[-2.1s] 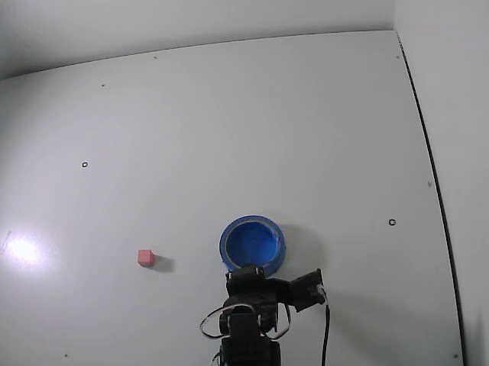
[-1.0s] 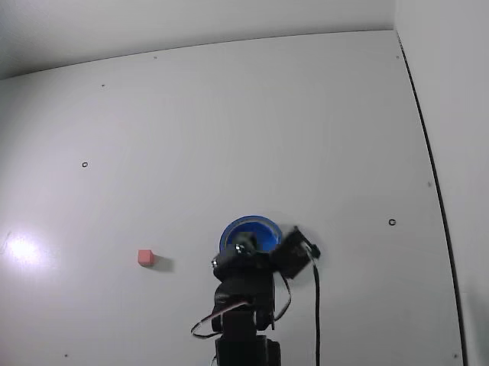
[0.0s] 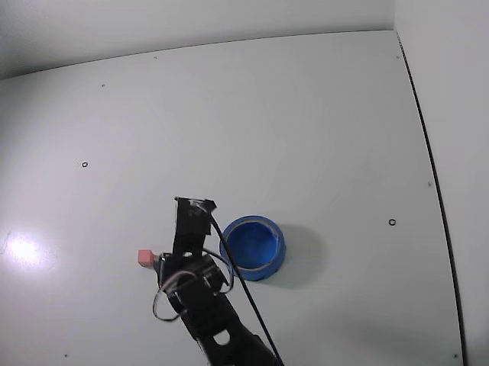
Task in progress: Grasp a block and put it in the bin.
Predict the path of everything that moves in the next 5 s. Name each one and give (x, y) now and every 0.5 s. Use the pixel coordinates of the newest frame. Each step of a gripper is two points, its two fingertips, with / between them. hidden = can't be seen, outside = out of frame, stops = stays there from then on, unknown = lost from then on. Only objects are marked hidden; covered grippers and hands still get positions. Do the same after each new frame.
gripper: (170, 250)/(193, 258) (138, 244)/(162, 250) (121, 256)/(144, 261) (139, 245)/(162, 249) (144, 243)/(167, 247) (149, 249)/(172, 254) (149, 249)/(171, 255) (143, 240)/(165, 246) (143, 240)/(165, 246) (147, 246)/(169, 252) (154, 255)/(175, 261)

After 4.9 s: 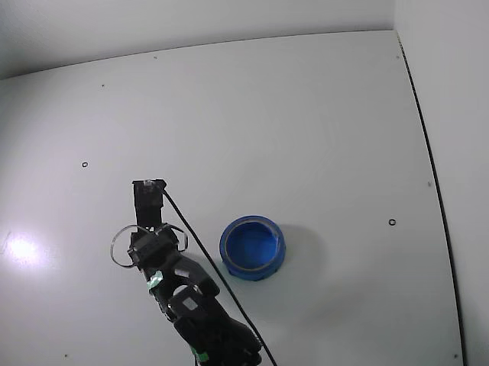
gripper: (154, 255)/(175, 260) (153, 255)/(175, 260) (153, 255)/(175, 260) (157, 260)/(179, 266) (157, 259)/(159, 260) (158, 259)/(159, 259) (165, 214)/(183, 221) (174, 211)/(192, 217) (169, 198)/(186, 204) (169, 193)/(177, 196) (225, 175)/(232, 182)

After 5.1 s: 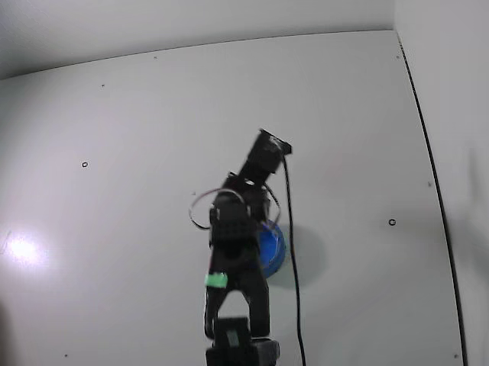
gripper: (241, 177)/(248, 184) (263, 228)/(270, 236) (263, 226)/(276, 239) (268, 188)/(269, 188) (279, 223)/(278, 223) (253, 268)/(253, 268) (246, 271)/(246, 271) stops

